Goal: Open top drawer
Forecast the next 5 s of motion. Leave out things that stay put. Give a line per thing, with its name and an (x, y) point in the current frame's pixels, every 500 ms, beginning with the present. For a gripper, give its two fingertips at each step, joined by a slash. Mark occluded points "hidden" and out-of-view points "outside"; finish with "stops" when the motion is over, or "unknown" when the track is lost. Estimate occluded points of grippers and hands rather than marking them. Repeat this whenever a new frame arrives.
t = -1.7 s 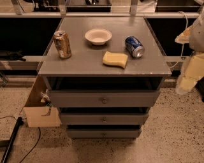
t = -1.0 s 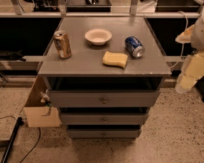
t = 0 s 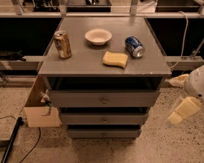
robot gripper with yellow fingers: (168, 81)/(168, 124) (162, 85)/(159, 124) (158, 87)/(152, 124) (155, 90)/(148, 123) (152, 91)/(145, 123) (138, 88)/(135, 121) (131, 87)/(130, 120) (129, 86)/(128, 120) (131, 88)/(128, 121) (132, 88)/(127, 120) (130, 87)/(124, 116)

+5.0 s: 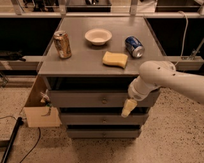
robot gripper with yellow fingers: (130, 87)/(124, 116) (129, 87)/(123, 113) (130, 89)/(127, 108) (144, 95)/(141, 107) (147, 98)/(144, 107) (138, 97)/(135, 107) (135, 93)/(133, 115) (134, 90)/(133, 122) (133, 88)/(130, 119) (131, 86)/(127, 116) (129, 87)/(126, 117)

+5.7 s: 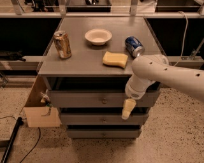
gray top drawer: (104, 92) (104, 92) (104, 93) (104, 93) (104, 93) (104, 94) (104, 97) (104, 98) (104, 101) stops
robot gripper with yellow fingers: (127, 88)/(124, 118) (126, 89)/(123, 112) (125, 90)/(122, 106) (124, 92)/(122, 101) (124, 93)/(122, 99) (124, 93)/(123, 99) (125, 96)/(125, 103) (126, 97)/(126, 104) (127, 102)/(127, 110) (127, 102)/(127, 110) (127, 101)/(127, 113)

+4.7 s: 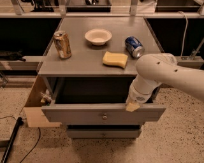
gray top drawer: (104, 101) (104, 101) (104, 101) (104, 101) (104, 101) (104, 101) (104, 102) (104, 104) stops
robot gripper with yellow fingers: (127, 102)/(127, 110) (127, 100)/(127, 115) (127, 98)/(127, 119) (128, 95)/(127, 124) (128, 95)/(126, 126) (128, 98)/(126, 123) (127, 103)/(127, 115) (129, 107)/(129, 118) (129, 109)/(129, 120) stops

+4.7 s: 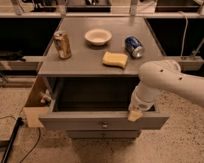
gray top drawer: (104, 105) (104, 105) (104, 106) (104, 107) (104, 108) (104, 109) (104, 110) (104, 111) (104, 114) stops
robot gripper with yellow fingers: (129, 109)/(129, 120) (129, 109)/(130, 120) (130, 110)/(130, 122) (130, 112)/(131, 125) (131, 115)/(131, 127) (132, 117)/(132, 130) (132, 119)/(132, 132) (133, 121)/(133, 134) (134, 126)/(134, 140) stops

